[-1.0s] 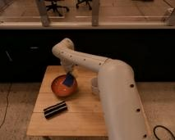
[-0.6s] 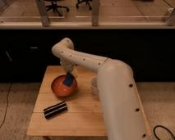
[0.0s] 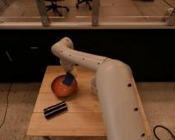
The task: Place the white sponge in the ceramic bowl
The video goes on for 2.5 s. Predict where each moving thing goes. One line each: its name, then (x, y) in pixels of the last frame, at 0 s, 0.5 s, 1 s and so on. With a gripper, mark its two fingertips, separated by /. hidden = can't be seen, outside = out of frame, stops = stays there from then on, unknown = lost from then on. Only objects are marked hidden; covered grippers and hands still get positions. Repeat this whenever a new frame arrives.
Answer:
robot's right gripper: (71, 75)/(68, 73) (72, 76)/(67, 73) (73, 76)/(66, 72) (73, 76)/(65, 71) (74, 76)/(64, 70) (74, 76)/(64, 70)

